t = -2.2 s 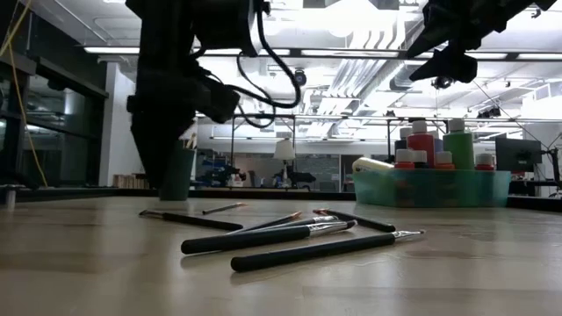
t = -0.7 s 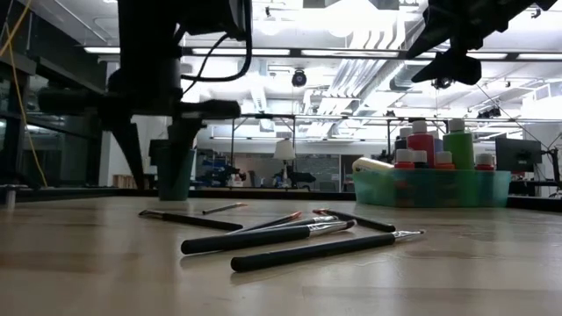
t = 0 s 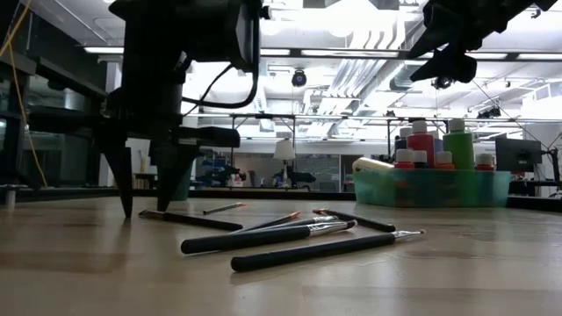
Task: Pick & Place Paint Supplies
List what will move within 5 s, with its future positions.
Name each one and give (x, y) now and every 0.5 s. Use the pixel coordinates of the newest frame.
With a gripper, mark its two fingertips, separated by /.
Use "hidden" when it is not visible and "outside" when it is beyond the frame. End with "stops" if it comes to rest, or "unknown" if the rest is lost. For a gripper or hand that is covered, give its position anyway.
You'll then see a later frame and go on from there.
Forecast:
black brush with silver ferrule: (191, 220) (181, 221) (155, 223) (194, 148) (187, 99) (182, 106) (179, 123) (177, 141) (176, 152) (175, 161) (174, 168)
robot's left gripper: (128, 212)/(157, 211) (138, 212)/(148, 212) (149, 208)/(150, 208) (196, 144)/(196, 144) (189, 62)/(189, 62) (170, 77)/(170, 77) (183, 103)/(183, 103) (183, 116)/(184, 116) (180, 121)/(187, 123) (218, 130)/(228, 128) (236, 144)/(247, 140)
robot's right gripper: (407, 60)/(411, 80) (408, 61)/(412, 81) (410, 62)/(413, 82) (410, 62)/(413, 81) (396, 50)/(400, 69) (386, 42)/(392, 60) (386, 45)/(394, 62) (386, 45)/(393, 61) (387, 47)/(394, 63) (390, 52)/(398, 70) (394, 56)/(402, 74)

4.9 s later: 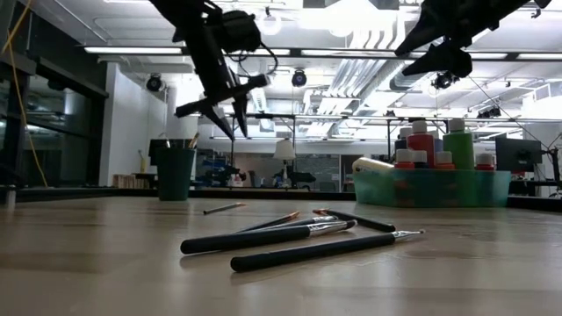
small thin orange-tipped paintbrush: (224, 208) (224, 208) (224, 208) (224, 208) (224, 208) (222, 208) (214, 208) (202, 192) (197, 154) (191, 116) (187, 115)
robot's left gripper: (234, 138)/(244, 134) (236, 171)/(248, 168) (232, 191)/(253, 188) (226, 188)/(247, 188) (227, 204)/(248, 206) (231, 210)/(244, 211) (237, 211)/(238, 211) (252, 198)/(252, 198) (254, 133)/(254, 133) (209, 80)/(209, 80) (193, 91)/(193, 91)

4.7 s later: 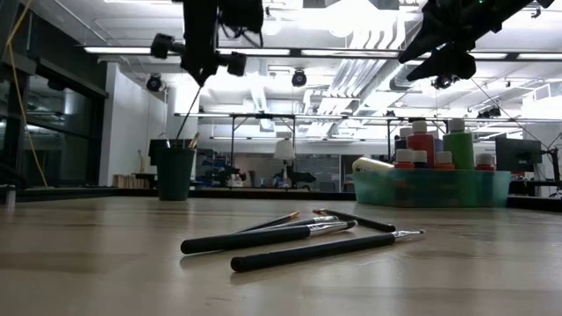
small thin orange-tipped paintbrush: (189, 112) (185, 117) (182, 113) (179, 134) (179, 154) (179, 160) stops
robot's left gripper: (201, 84)/(201, 84) (193, 90)/(193, 90) (190, 85)/(190, 85) (187, 105)/(187, 105) (179, 112)/(187, 114) (220, 113)/(231, 113) (252, 116)/(265, 111) (284, 141)/(300, 135) (294, 165)/(312, 160) (279, 189)/(298, 187) (280, 188)/(298, 187)
robot's right gripper: (399, 64)/(406, 80) (400, 66)/(408, 82) (401, 69)/(410, 83) (401, 71)/(411, 84) (403, 73)/(412, 86) (404, 71)/(412, 86) (411, 76)/(418, 91) (418, 79)/(423, 94) (423, 84)/(427, 97) stops

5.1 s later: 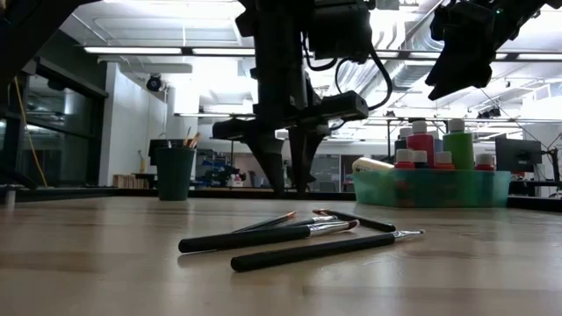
long paintbrush with angled orange bristles: (258, 226) (258, 226) (258, 226) (220, 223) (215, 141) (202, 104) (190, 106) (181, 128) (174, 141) (181, 120) (186, 103)
robot's left gripper: (280, 188)/(298, 187) (283, 201)/(301, 200) (273, 216)/(290, 217) (275, 218)/(275, 218) (258, 138)/(258, 138) (218, 57)/(218, 57) (195, 70)/(195, 70) (186, 99)/(186, 99) (173, 111)/(178, 113) (168, 88)/(187, 92) (172, 63)/(192, 64)
robot's right gripper: (426, 86)/(430, 99) (426, 86)/(430, 99) (427, 87)/(431, 100) (427, 87)/(430, 100) (425, 86)/(429, 99) (417, 84)/(423, 97) (412, 81)/(419, 94) (406, 77)/(415, 91) (406, 77)/(415, 91) (404, 63)/(408, 81) (370, 52)/(375, 71)

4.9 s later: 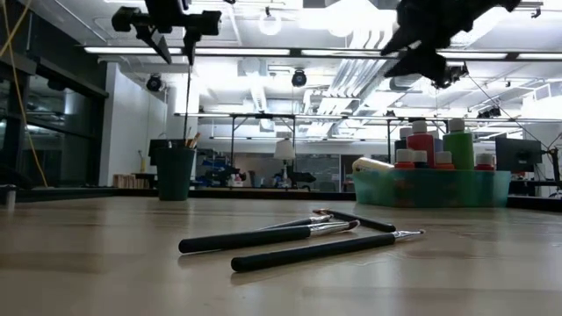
long paintbrush with angled orange bristles: (187, 103) (180, 103) (179, 109) (178, 115) (177, 121) (176, 131) (174, 140) (174, 145) (182, 144) (187, 143) (179, 145)
robot's left gripper: (172, 63)/(192, 64) (170, 60)/(188, 64) (163, 73)/(181, 78) (156, 75)/(183, 83) (152, 76)/(184, 85) (139, 75)/(173, 84) (137, 99)/(173, 107) (147, 105)/(183, 111) (157, 108)/(193, 110) (153, 105)/(188, 108) (134, 106)/(171, 113)
robot's right gripper: (382, 59)/(386, 79) (341, 35)/(351, 54) (340, 38)/(350, 56) (341, 40)/(350, 56) (342, 42)/(352, 58) (345, 46)/(354, 61) stops

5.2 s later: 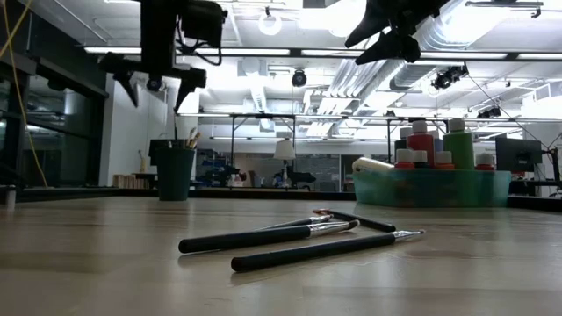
long paintbrush with angled orange bristles: (177, 146) (177, 147) (179, 147) (185, 147) (189, 145) (189, 145) (191, 144) (193, 141) (191, 147) (185, 161) (185, 161)
robot's left gripper: (137, 106)/(173, 112) (143, 107)/(179, 113) (147, 109)/(183, 113) (154, 111)/(190, 112) (160, 110)/(196, 110) (161, 110)/(197, 110) (163, 110)/(198, 109) (173, 111)/(207, 107) (176, 112)/(211, 108) (176, 90)/(209, 85) (174, 51)/(202, 44)
robot's right gripper: (345, 49)/(355, 64) (331, 39)/(339, 57) (296, 50)/(303, 70) (241, 75)/(250, 93) (223, 100)/(230, 109) (214, 118)/(214, 118) (208, 115)/(208, 115) (212, 117)/(212, 117) (198, 116)/(198, 116) (205, 99)/(205, 99) (256, 57)/(256, 57)

